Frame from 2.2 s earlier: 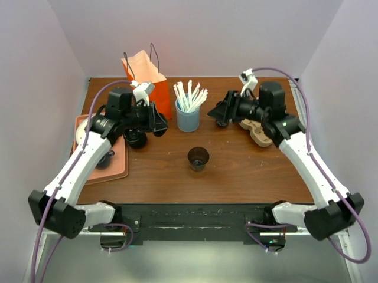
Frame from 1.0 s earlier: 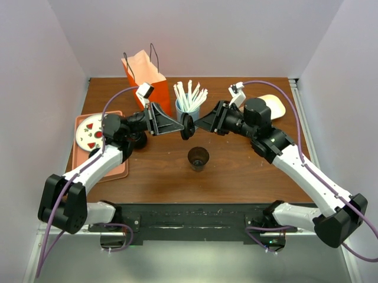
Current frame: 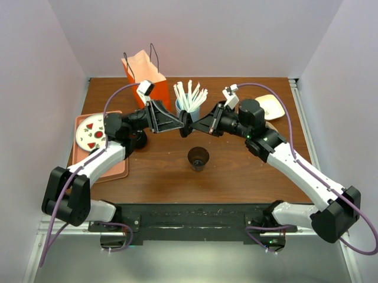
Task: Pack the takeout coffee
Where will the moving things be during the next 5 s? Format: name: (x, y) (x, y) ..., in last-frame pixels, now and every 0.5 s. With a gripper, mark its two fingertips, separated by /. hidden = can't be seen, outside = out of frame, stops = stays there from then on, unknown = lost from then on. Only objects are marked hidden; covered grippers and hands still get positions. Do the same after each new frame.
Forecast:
black cup lid: (185, 124) (199, 135) (200, 147) (199, 155) stops
robot's left gripper: (186, 123)/(184, 124) (171, 128)/(179, 125) (162, 137)/(172, 135) (165, 139)/(175, 136) (165, 139)/(175, 137) (169, 142)/(178, 141) (177, 150)/(186, 149) (181, 154)/(189, 154) stops
robot's right gripper: (191, 126)/(191, 126) (210, 130)/(210, 130) (209, 149)/(209, 149) (208, 153)/(208, 153) (205, 152)/(207, 152) (201, 152)/(208, 151) (203, 148)/(213, 147) (198, 152)/(206, 151) (198, 154)/(206, 153) (198, 154)/(208, 152) (199, 154)/(211, 152)

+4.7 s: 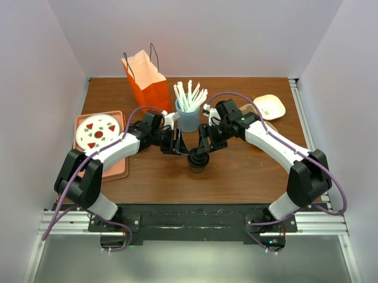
robot's left gripper: (181, 153)/(189, 153) (182, 154)/(189, 154) (183, 154)/(190, 154) (182, 155)/(189, 155) (187, 156)/(189, 156) (184, 157)/(188, 157) (179, 163)/(185, 162) (180, 163)/(186, 162) (184, 166)/(189, 165) (185, 166)/(187, 165) (178, 158)/(185, 157)
robot's right gripper: (198, 153)/(208, 151) (199, 155)/(211, 153) (198, 157)/(208, 156) (199, 157)/(205, 157) stops

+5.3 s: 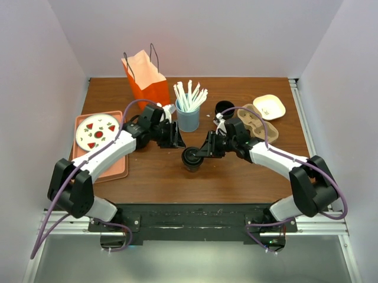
black cup lid: (193, 156) (192, 157) (192, 158) (192, 158) (192, 158) (190, 159) (190, 160) (188, 162) stops
dark coffee cup: (193, 160) (192, 160) (192, 161) (192, 162) (192, 162) (190, 162) (190, 163) (188, 166) stops
robot's left gripper: (178, 147)/(185, 146) (178, 151)/(184, 151) (178, 151)/(184, 151) (178, 151)/(184, 151) (178, 151)/(184, 151) (178, 151)/(183, 151) (176, 153)/(182, 153) (176, 153)/(182, 153) (176, 150)/(185, 151) (179, 160)/(186, 161) (181, 160)/(187, 161)
robot's right gripper: (197, 156)/(201, 156) (196, 156)/(203, 156) (196, 157)/(204, 158) (195, 158)/(203, 158) (194, 158)/(203, 159) (191, 158)/(199, 158) stops

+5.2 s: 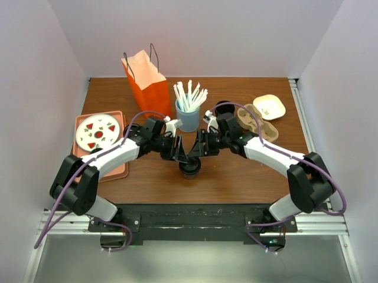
robot's right gripper: (189, 156)/(197, 155) (196, 147)/(205, 148) (202, 170)/(208, 172) (198, 167)/(203, 169) (198, 170)/(201, 171) (197, 167)/(198, 167) (197, 165)/(198, 165) (198, 165)/(199, 165) (198, 163)/(201, 164) (199, 158)/(208, 160) (193, 156)/(202, 157)

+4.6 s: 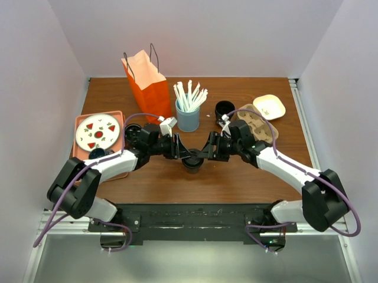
robot's left gripper: (186, 155)/(190, 156) (186, 156)/(190, 156) (186, 155)/(190, 156) (184, 154)/(191, 155) (182, 154)/(189, 155) (180, 158)/(185, 158) (179, 158)/(185, 158) (179, 158)/(183, 158) (179, 161)/(183, 161) stops
robot's right gripper: (198, 156)/(208, 158) (193, 156)/(201, 157) stops

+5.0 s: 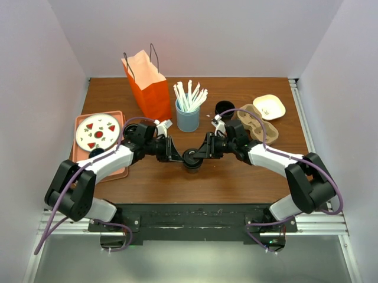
robot's left gripper: (181, 161)/(182, 161) (178, 157)/(181, 157) (176, 154)/(183, 153) (155, 140)/(173, 138) (165, 156)/(177, 154) (173, 161)/(182, 158) (175, 160)/(183, 158) (178, 160)/(183, 158) (181, 160)/(182, 160) (176, 160)/(182, 158) (171, 151)/(177, 149)
robot's right gripper: (195, 157)/(200, 158) (195, 155)/(201, 156) (196, 153)/(208, 155) (194, 142)/(208, 140) (190, 148)/(204, 144) (193, 153)/(204, 149) (192, 151)/(202, 148) (192, 151)/(200, 149) stops

